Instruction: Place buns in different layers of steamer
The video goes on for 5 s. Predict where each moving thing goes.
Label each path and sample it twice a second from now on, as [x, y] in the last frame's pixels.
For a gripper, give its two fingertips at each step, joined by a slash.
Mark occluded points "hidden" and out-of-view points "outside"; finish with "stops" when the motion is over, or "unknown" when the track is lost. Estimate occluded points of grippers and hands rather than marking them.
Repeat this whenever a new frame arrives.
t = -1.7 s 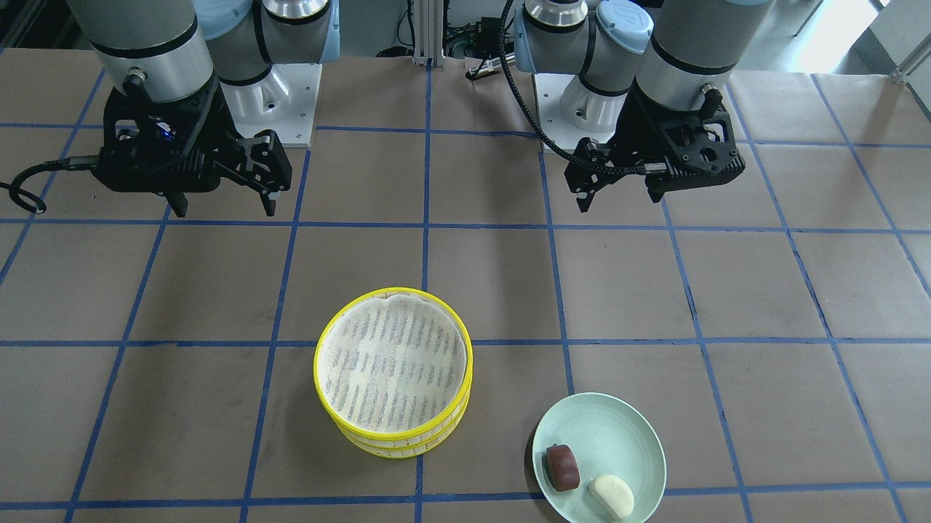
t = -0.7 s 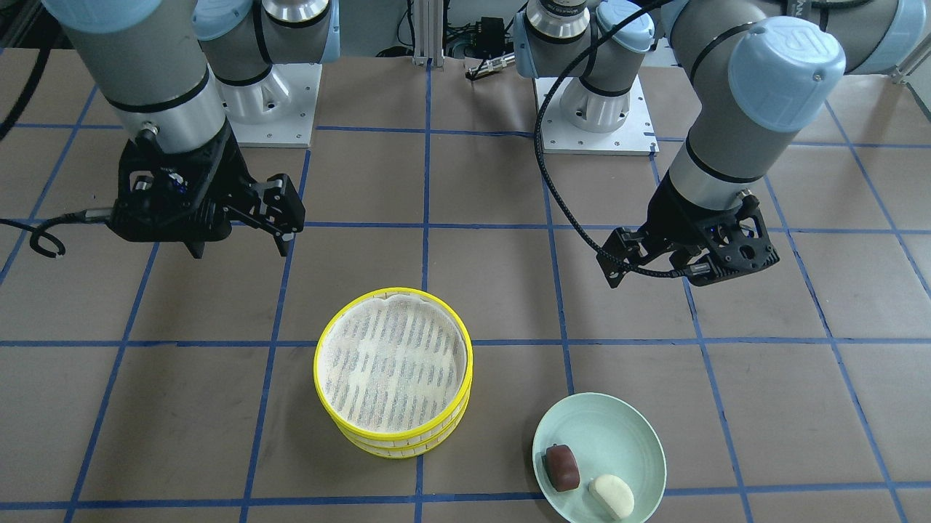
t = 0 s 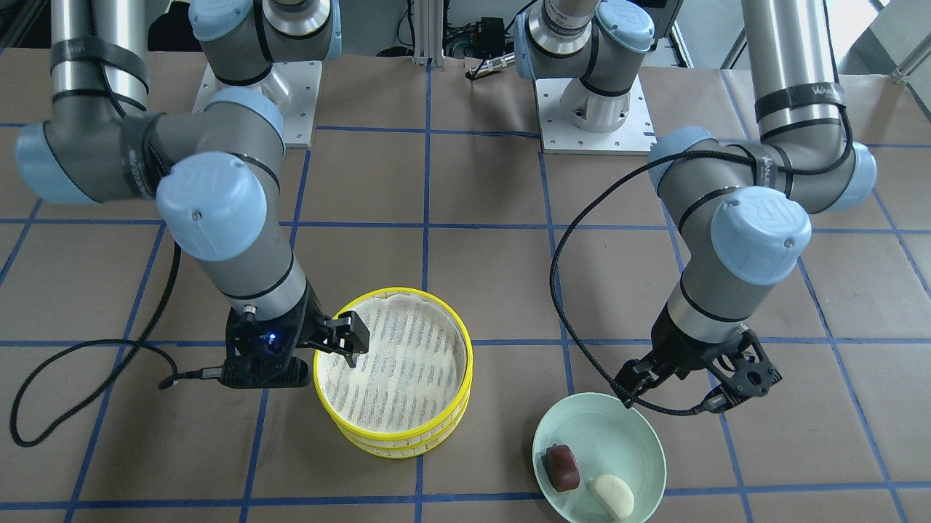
yellow-rimmed steamer layer: [393, 368] [392, 368] [392, 369] [384, 366] [355, 354] [274, 351] [199, 347] stops
white bun: [612, 495] [612, 495] [612, 495] [613, 495] [617, 495] [624, 494] [626, 491] [575, 465] [524, 439] [492, 423] hidden
robot's left gripper: [674, 376]/[626, 402] [679, 423]/[632, 451] [673, 457]/[628, 487] [653, 471]/[613, 502] [645, 470]/[606, 502] [640, 470]/[603, 503] [626, 479]/[609, 494] [627, 467]/[618, 474] [573, 439]/[568, 443] [456, 398]/[450, 401] [403, 374]/[396, 376]
robot's right gripper: [351, 359]/[287, 362] [359, 375]/[301, 376] [346, 376]/[312, 377] [318, 368]/[312, 368] [284, 355]/[279, 355] [157, 354]/[150, 355] [122, 354]/[116, 355] stops

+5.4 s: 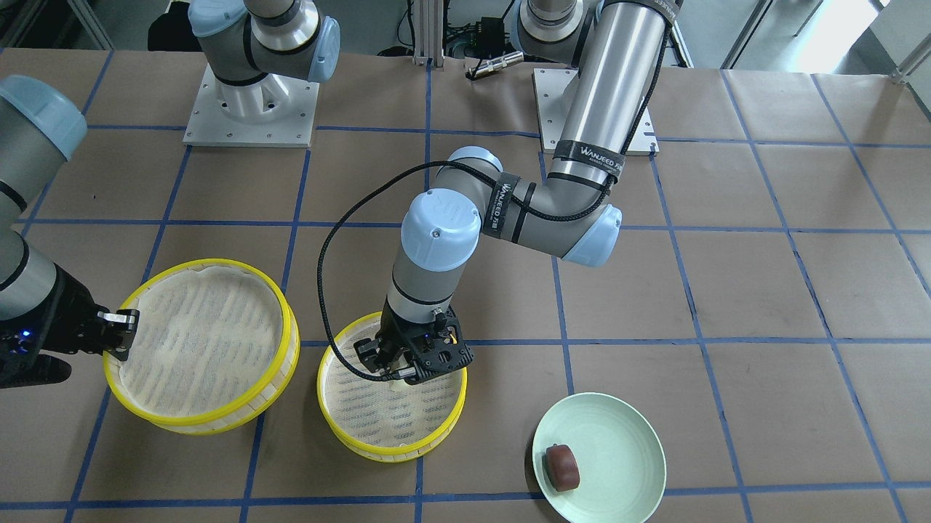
yellow-rimmed steamer layer: [202, 346] [202, 346] [212, 346] [246, 348] [320, 357] [380, 365] [385, 368] stops
robot's left gripper: [400, 369]/[386, 374] [418, 353]/[364, 371] [463, 346]/[406, 363] [566, 351]/[507, 365] [626, 385]/[565, 390] [623, 436]/[563, 436] [621, 459]/[562, 459] [609, 464]/[559, 468] [608, 464]/[557, 470] [613, 464]/[559, 470] [604, 459]/[553, 468]
robot's right gripper: [126, 354]/[120, 354] [126, 354]/[120, 354] [129, 352]/[123, 352] [197, 347]/[191, 347] [290, 347]/[284, 347] [320, 364]/[314, 363] [321, 361]/[316, 361] [321, 360]/[316, 360] [321, 359]/[316, 358] [322, 359]/[314, 358] [333, 360]/[285, 355]

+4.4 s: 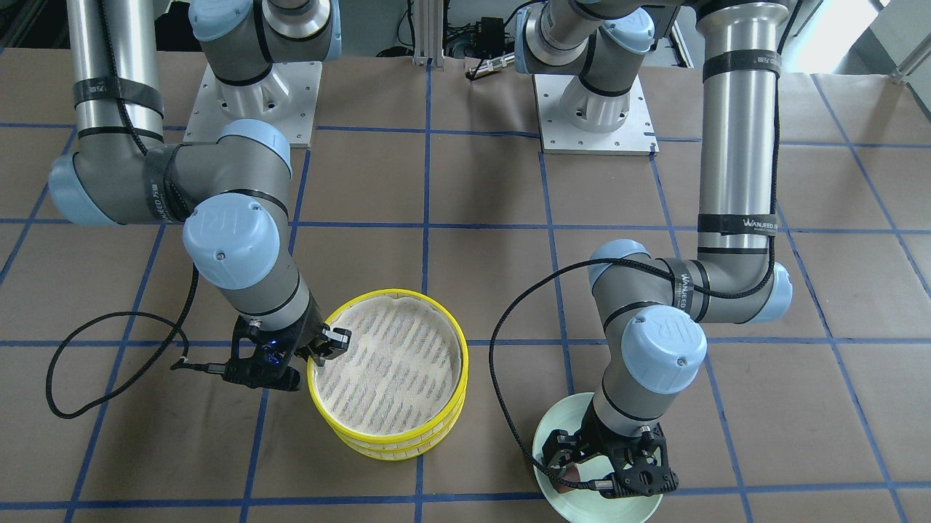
brown bun: [567, 468] [572, 466] [576, 465] [570, 454] [538, 421] [506, 388] [469, 375] [430, 377] [390, 379] stops
robot's left gripper: [614, 465]/[559, 471] [605, 459]/[553, 468] [601, 457]/[554, 466] [584, 459]/[574, 461] [601, 434]/[593, 436] [552, 386]/[546, 388] [433, 355]/[427, 357] [397, 369]/[390, 371] [418, 354]/[371, 365] [511, 319]/[449, 333] [639, 280]/[576, 293]
robot's right gripper: [322, 359]/[315, 358] [333, 360]/[291, 355] [285, 318]/[218, 315] [242, 239]/[166, 234] [238, 231]/[162, 225] stops

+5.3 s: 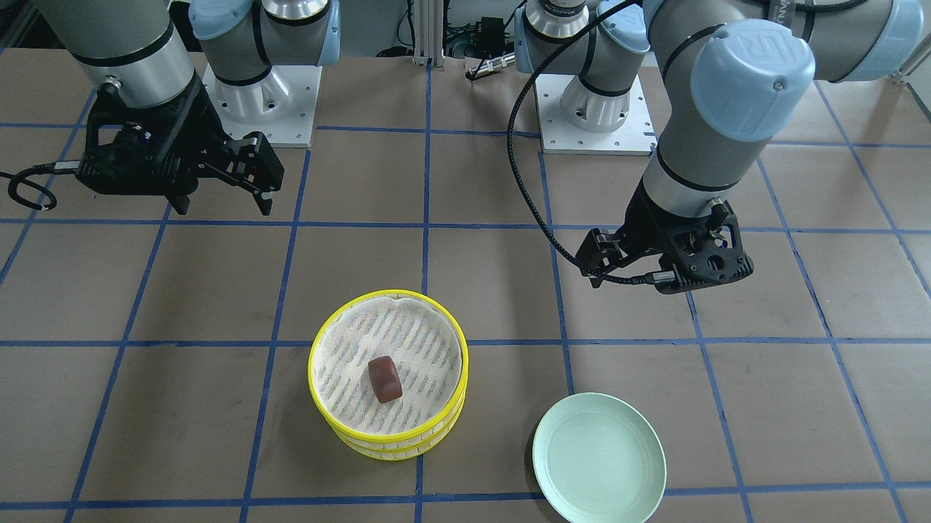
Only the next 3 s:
robot's left gripper: [659, 270]/[595, 282] [669, 244]/[604, 256] [638, 230]/[572, 237] [626, 226]/[560, 231] stops
robot's right gripper: [264, 212]/[189, 211] [258, 223]/[178, 223] [252, 233]/[170, 237] [241, 233]/[158, 236] [242, 232]/[159, 235] [232, 200]/[144, 203] [233, 203]/[147, 204]

